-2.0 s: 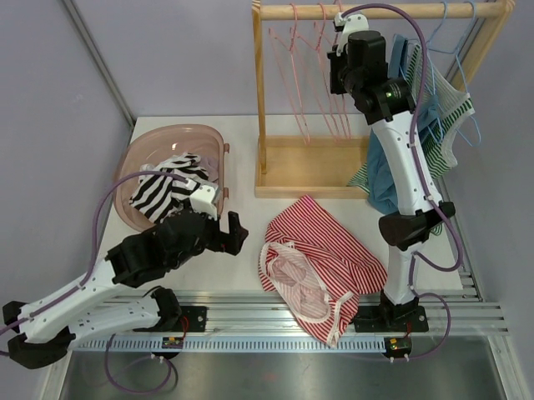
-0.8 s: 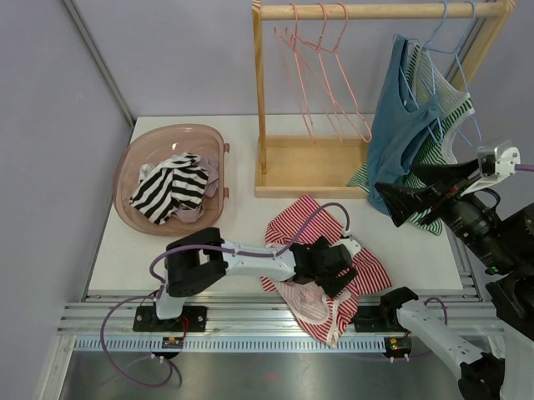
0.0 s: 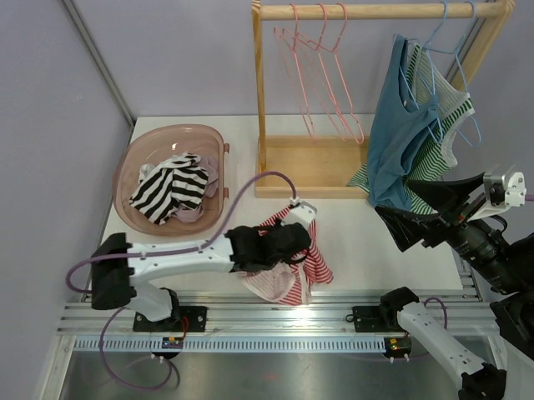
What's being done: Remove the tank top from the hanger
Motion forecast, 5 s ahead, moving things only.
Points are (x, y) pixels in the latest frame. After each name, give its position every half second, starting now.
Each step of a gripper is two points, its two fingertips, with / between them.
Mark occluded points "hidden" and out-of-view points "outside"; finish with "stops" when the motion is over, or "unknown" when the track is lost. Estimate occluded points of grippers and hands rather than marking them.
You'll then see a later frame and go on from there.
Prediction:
red and white striped tank top: (286, 258) (216, 192) (182, 158) (180, 170) stops
blue tank top: (397, 135) (397, 135) (397, 135) (397, 135) (397, 135) (397, 135) (397, 135) (393, 136) (390, 132) (390, 143) (376, 196)
blue wire hanger: (424, 79) (424, 79) (424, 79) (424, 79) (424, 79) (424, 79) (424, 79) (416, 77) (413, 74) (409, 103) (392, 186)
robot's left gripper: (288, 243)/(288, 243) (204, 168)/(204, 168) (160, 119)/(160, 119) (181, 169)/(184, 168) (152, 152)/(179, 141) (151, 167)/(181, 158) (178, 212)/(207, 213) (179, 210)/(209, 212) (180, 210)/(209, 212) (185, 206)/(214, 210) (228, 164)/(256, 184)
robot's right gripper: (379, 203)/(408, 180) (379, 184)/(411, 168) (367, 171)/(399, 160) (374, 149)/(409, 150) (380, 127)/(420, 130) (405, 89)/(447, 94) (412, 73)/(435, 74) (415, 75)/(415, 75) (412, 71)/(412, 71) (412, 99)/(412, 99) (397, 193)/(397, 193)

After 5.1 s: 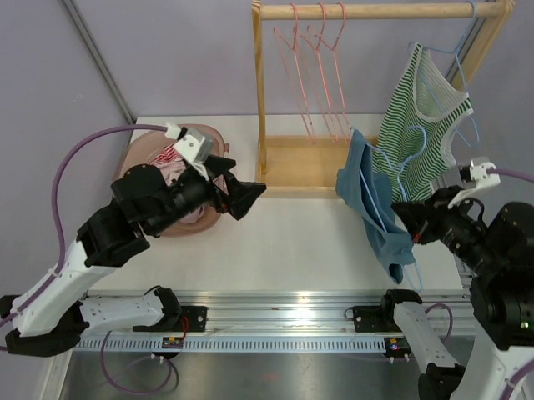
blue tank top: (373, 206) (365, 254) (359, 250) (352, 248) (339, 245) (324, 258) (309, 271) (295, 268) stops
blue wire hanger: (389, 200) (379, 235) (374, 233) (368, 230) (363, 215) (379, 165) (395, 115) (390, 101) (373, 73) (349, 75) (352, 74)
pink wire hanger: (295, 73) (290, 73) (289, 71) (279, 68) (282, 69) (283, 70) (285, 72) stops
robot's left gripper: (237, 162)/(265, 184) (288, 160)/(319, 186) (299, 161)/(326, 183) (301, 173)/(301, 173) (251, 156)/(251, 156) (266, 198)/(266, 198) (263, 231)/(263, 231) (229, 209)/(252, 213) (221, 213)/(251, 222) (235, 225)/(263, 237) (267, 239)/(293, 254)
robot's right gripper: (396, 203)/(396, 203) (390, 242)/(390, 242) (386, 243)/(386, 243) (378, 235)/(378, 235) (372, 242)/(372, 242) (354, 208)/(354, 208) (389, 143)/(389, 143) (389, 103)/(389, 103) (373, 68)/(373, 68) (347, 76)/(347, 76) (337, 93)/(365, 93)

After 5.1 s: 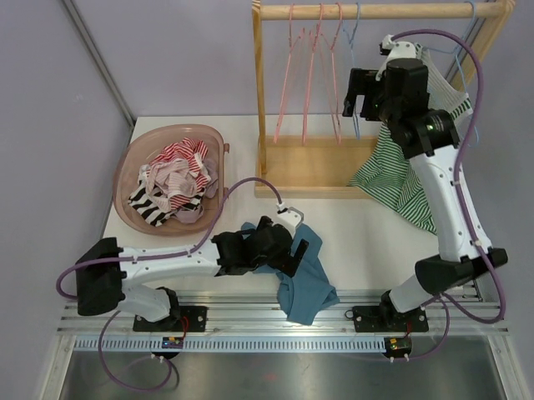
blue tank top: (294, 267) (295, 269) (285, 257) (240, 211) (177, 160) (169, 170) (173, 185) (172, 183) stops
green and white striped tank top: (414, 143) (414, 143) (414, 143) (414, 143) (414, 143) (414, 143) (414, 143) (414, 143) (413, 143) (408, 143) (403, 140)
blue wire hanger: (353, 73) (348, 73) (349, 73) (344, 73) stops
blue wire hanger: (451, 82) (451, 82) (451, 82) (451, 82) (451, 82) (451, 82) (451, 82) (451, 82) (450, 82) (441, 81) (430, 78)
robot's left gripper: (273, 245)/(299, 261) (283, 261)/(304, 276) (285, 262)/(287, 263) (234, 186)/(236, 186) (162, 137)/(165, 136) (174, 180)/(176, 179) (155, 170)/(181, 158) (169, 171)/(200, 166) (179, 208)/(207, 210) (187, 209)/(214, 212) (187, 210)/(214, 213)
robot's right gripper: (348, 101)/(383, 102) (387, 137)/(424, 137) (379, 160)/(413, 154) (382, 161)/(416, 156) (381, 157)/(415, 152) (377, 155)/(412, 151) (383, 140)/(422, 142) (422, 91)/(464, 100) (440, 71)/(478, 75) (440, 71)/(443, 71) (432, 69)/(433, 69)

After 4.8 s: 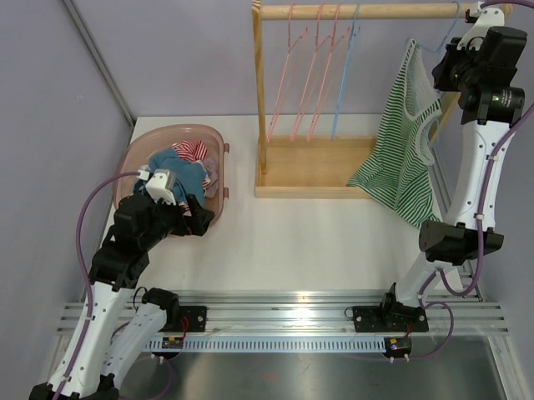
green and white striped tank top: (404, 142) (402, 138) (393, 157) (382, 190) (369, 220) (354, 231) (318, 220) (310, 237) (336, 248) (329, 254) (312, 268)
blue wire hanger: (432, 79) (427, 75) (416, 117) (401, 172) (389, 204) (383, 215) (353, 211) (334, 189) (362, 141) (401, 132) (411, 125)
robot's left gripper: (186, 209)/(214, 212) (187, 210)/(214, 213) (195, 184)/(222, 190) (242, 145)/(271, 168) (292, 143)/(325, 176) (309, 146)/(320, 155) (255, 143)/(255, 143) (245, 165)/(245, 165) (292, 252)/(292, 252) (280, 245)/(280, 245) (257, 251)/(257, 251)
robot's right gripper: (436, 71)/(436, 71) (432, 61)/(433, 61) (422, 106)/(423, 106) (409, 169)/(410, 169) (399, 202)/(399, 201) (392, 213)/(392, 212) (367, 210)/(368, 209) (356, 205)/(356, 205) (374, 161)/(374, 160) (413, 167)/(413, 167) (420, 146)/(420, 146)

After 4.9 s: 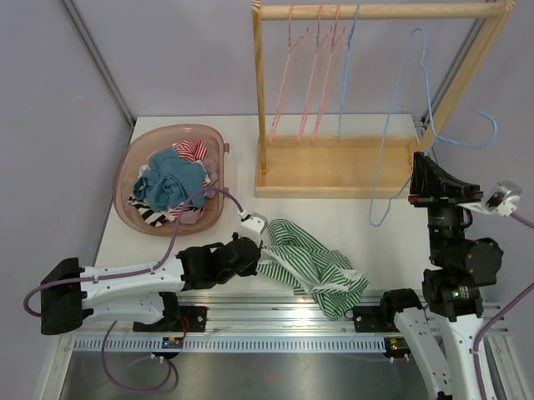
green and white striped tank top: (312, 268) (310, 269) (310, 269) (310, 269) (310, 269) (311, 269) (302, 269) (280, 254) (230, 201) (174, 149) (185, 157)
blue wire hanger: (412, 127) (400, 113) (391, 82) (369, 75) (364, 73) stops
robot's left gripper: (259, 254)/(259, 254) (233, 236)/(263, 244) (219, 236)/(249, 245) (221, 238)/(251, 248) (248, 243)/(276, 257) (291, 260)/(316, 279) (316, 277)/(318, 278) (280, 260)/(281, 260) (212, 207)/(213, 207) (153, 147)/(154, 147) (187, 164)/(187, 163)
robot's right gripper: (419, 152)/(420, 152) (404, 114)/(405, 114) (392, 67)/(393, 67) (366, 70)/(367, 70) (364, 78)/(399, 81) (384, 144)/(420, 145) (374, 181)/(404, 172) (378, 193)/(407, 181) (380, 192)/(409, 179) (377, 194)/(404, 178) (357, 200)/(379, 185)

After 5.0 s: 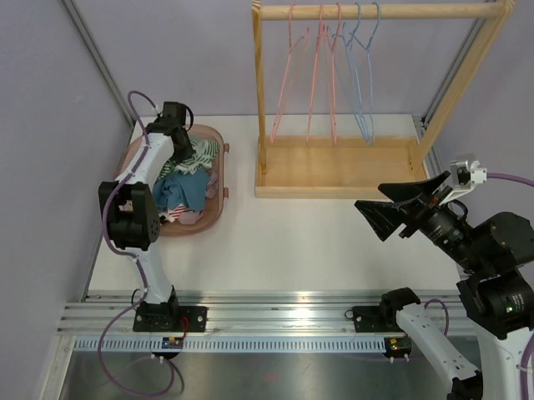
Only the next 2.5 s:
robot's left gripper: (184, 160)/(185, 160) (177, 163)/(192, 156) (139, 145)/(170, 133) (136, 210)/(171, 204) (129, 230)/(165, 226) (132, 231)/(168, 228)
robot's right gripper: (358, 200)/(379, 184) (357, 204)/(380, 189) (370, 188)/(401, 185) (379, 193)/(414, 194) (384, 204)/(420, 205) (387, 208)/(423, 208)

